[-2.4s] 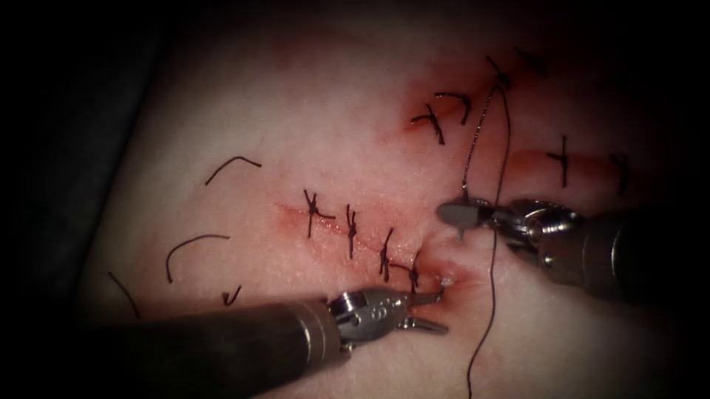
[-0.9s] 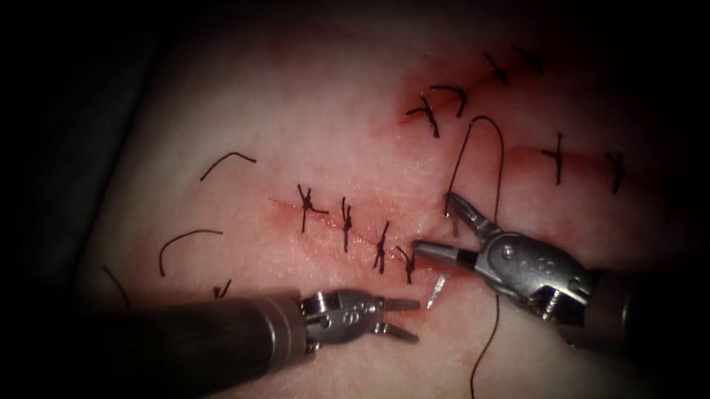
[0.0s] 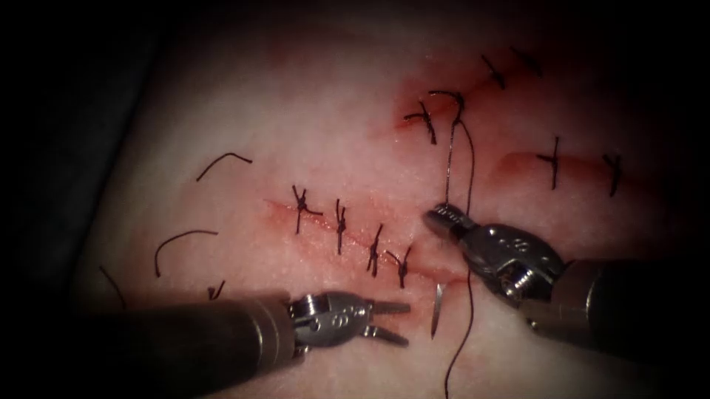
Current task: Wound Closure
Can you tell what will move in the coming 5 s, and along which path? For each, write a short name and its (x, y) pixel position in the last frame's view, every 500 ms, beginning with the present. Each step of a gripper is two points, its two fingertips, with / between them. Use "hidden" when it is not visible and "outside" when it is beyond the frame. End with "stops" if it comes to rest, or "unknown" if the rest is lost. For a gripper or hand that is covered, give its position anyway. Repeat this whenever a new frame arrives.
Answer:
curved metal suture needle: (443, 274) (441, 283) (450, 268) (452, 267) (456, 274) (459, 290) (462, 278) (464, 162) (459, 204) (455, 238) (459, 240)
long black suture thread: (464, 238) (479, 242) (503, 236) (505, 235) (500, 240) (506, 264) (514, 281) (511, 255) (508, 263) (505, 269) (505, 269)
small hooked black thread clipping: (216, 292) (216, 292) hidden hidden hidden hidden hidden (229, 283) hidden hidden hidden
left gripper: (410, 308)/(407, 342) (418, 303)/(408, 345) (436, 290)/(420, 333) (456, 279)/(443, 318) (463, 286)/(456, 308) (466, 315)/(459, 334) (472, 315)/(463, 336) (486, 182)/(477, 207) (477, 245)/(470, 266) (471, 295)/(465, 313) (478, 292)/(472, 310)
right gripper: (437, 206)/(424, 217) (450, 209)/(436, 232) (479, 190)/(460, 230) (489, 202)/(471, 239) (493, 218)/(475, 257) (499, 237)/(480, 278) (506, 252)/(487, 294) (517, 250)/(499, 293) (505, 234)/(498, 264) (490, 219)/(491, 238) (466, 220)/(464, 239)

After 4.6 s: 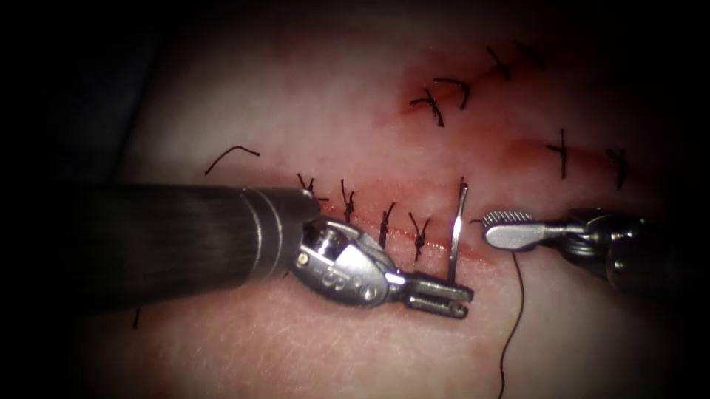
curved metal suture needle: (456, 238) (459, 241) (460, 241) (466, 247) (472, 254) (478, 260) (479, 260) (480, 260) (482, 248) (473, 233) (470, 226)
long black suture thread: (505, 269) (505, 269) (505, 269) (505, 269) (505, 269) (505, 269) (494, 274) (483, 280) (481, 280) (492, 280) (498, 281)
left gripper: (473, 295)/(466, 313) (479, 292)/(474, 309) (479, 298)/(474, 316) (466, 277)/(457, 325) (453, 256)/(441, 335) (440, 235)/(425, 345) (445, 238)/(435, 308) (450, 241)/(445, 271) (451, 245)/(448, 252) (449, 253)/(443, 262) (445, 260)/(437, 273)
right gripper: (484, 216)/(486, 235) (461, 221)/(458, 241) (446, 247)/(442, 254) (452, 236)/(447, 243) (457, 225)/(453, 232) (463, 214)/(458, 222) (471, 208)/(464, 220) (480, 203)/(469, 218) (484, 191)/(473, 209) (475, 184)/(464, 201) (470, 183)/(459, 200)

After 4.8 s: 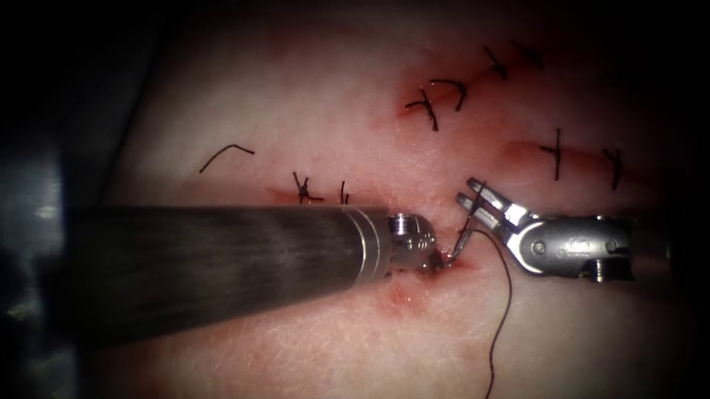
curved metal suture needle: (468, 225) (472, 226) (477, 228) (479, 229) (476, 228) (471, 223) (465, 220) (458, 227) (454, 238) (451, 249) (453, 263)
long black suture thread: (498, 280) (499, 283) (499, 285) (501, 285) (504, 282) (503, 279) (495, 278) (476, 281) (467, 284) (458, 288) (462, 293)
small hooked black thread clipping: hidden hidden hidden hidden (227, 284) (227, 284) (227, 284) (224, 288) (223, 292) (223, 296) (225, 303)
left gripper: (448, 257)/(439, 268) (440, 265)/(435, 281) (433, 273)/(430, 294) (437, 291)/(436, 309) (446, 312)/(445, 321) (440, 316)/(439, 325) (437, 319)/(435, 326) (432, 323)/(431, 330) (431, 327)/(430, 334) (426, 331)/(424, 337) (424, 332)/(421, 339)
right gripper: (469, 180)/(458, 196) (470, 189)/(459, 206) (471, 198)/(460, 215) (473, 199)/(462, 216) (476, 187)/(466, 203) (472, 177)/(463, 192) (460, 172)/(452, 186) (448, 182)/(441, 195) (442, 198)/(435, 209) (436, 210)/(429, 221) (439, 222)/(431, 235)

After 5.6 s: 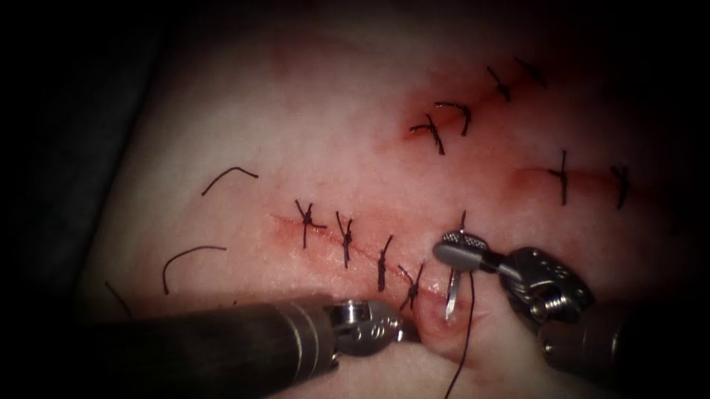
curved metal suture needle: (455, 279) (443, 332) (446, 314) (456, 275) (458, 266) (458, 270) (447, 288) (430, 313) (414, 339) (389, 331) (358, 300)
long black suture thread: (466, 299) (458, 302) (466, 293) (483, 272) (491, 266) (482, 266) (472, 272) (469, 283) (466, 293) (457, 291) (443, 281)
small hooked black thread clipping: (229, 310) hidden hidden hidden hidden hidden hidden hidden (229, 289) stops
left gripper: (420, 334)/(418, 340) (426, 330)/(423, 336) (421, 319)/(416, 335) (425, 287)/(418, 323) (446, 275)/(436, 314) (460, 283)/(452, 309) (454, 306)/(448, 324) (438, 337)/(430, 355) (421, 369)/(412, 386) (388, 373)/(379, 394) (344, 359)/(335, 386)
right gripper: (443, 236)/(434, 250) (430, 284)/(424, 296) (441, 265)/(435, 285) (486, 215)/(483, 243) (512, 203)/(512, 228) (509, 214)/(509, 238) (505, 226)/(504, 250) (502, 235)/(502, 260) (500, 244)/(499, 270) (480, 253)/(474, 289) (448, 264)/(433, 313)

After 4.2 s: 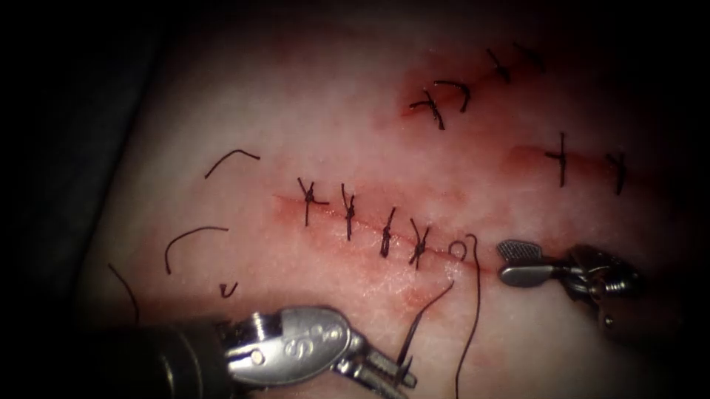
curved metal suture needle: (407, 349) (376, 318) (351, 294) (349, 298) (347, 302) (338, 303) (304, 291) (236, 252) (240, 239) (246, 243) (246, 243)
long black suture thread: (465, 297) (451, 287) (441, 278) (441, 273) (442, 268) (436, 270) (401, 299) (349, 288) (347, 276) (353, 269) (372, 288)
left gripper: (415, 381)/(405, 398) (371, 367)/(361, 391) (334, 357)/(326, 385) (331, 361)/(323, 389) (329, 366)/(320, 393) (320, 364)/(313, 391) (292, 342)/(288, 365) (226, 297)/(223, 319) (233, 283)/(231, 304) (239, 288)/(238, 311) (240, 288)/(239, 312)
right gripper: (499, 247)/(498, 274) (467, 258)/(457, 298) (441, 266)/(425, 315) (441, 265)/(428, 300) (440, 264)/(431, 286) (439, 264)/(433, 274) outside (388, 362)/(380, 392) (426, 298)/(417, 350) (424, 294)/(420, 303) (409, 354)/(405, 364)

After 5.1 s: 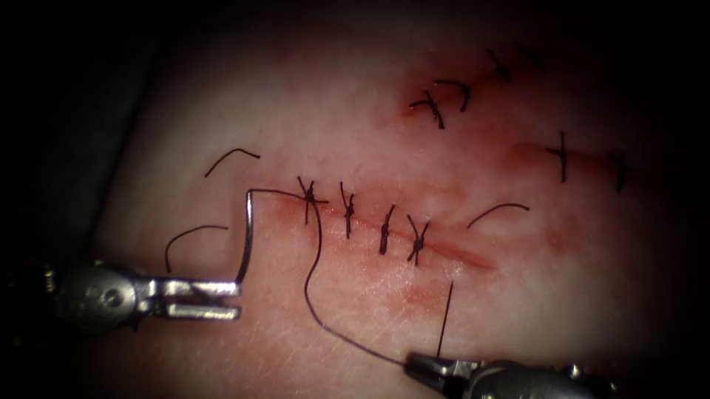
curved metal suture needle: (246, 245) (240, 266) (234, 288) (231, 302) (231, 306) (226, 313) (220, 343) (219, 350) (219, 350) (219, 350) (197, 334)
long black suture thread: (372, 289) (363, 291) (355, 292) (349, 293) stops
left gripper: (241, 289)/(240, 313) (236, 308)/(234, 330) (230, 328)/(229, 347) (227, 342)/(227, 360) (227, 348)/(227, 364) (223, 354)/(222, 371) (194, 315)/(194, 394) (127, 269)/(141, 382) (157, 227)/(183, 333) (229, 210)/(251, 281) (251, 227)/(260, 254)
right gripper: (408, 357)/(404, 367) (448, 298)/(437, 325) (487, 240)/(470, 283) (505, 196)/(488, 238) (490, 173)/(483, 187) (483, 153)/(476, 163) (486, 126)/(466, 166) (545, 95)/(523, 135) (565, 117)/(551, 169) (554, 159)/(541, 223) (564, 190)/(547, 250)

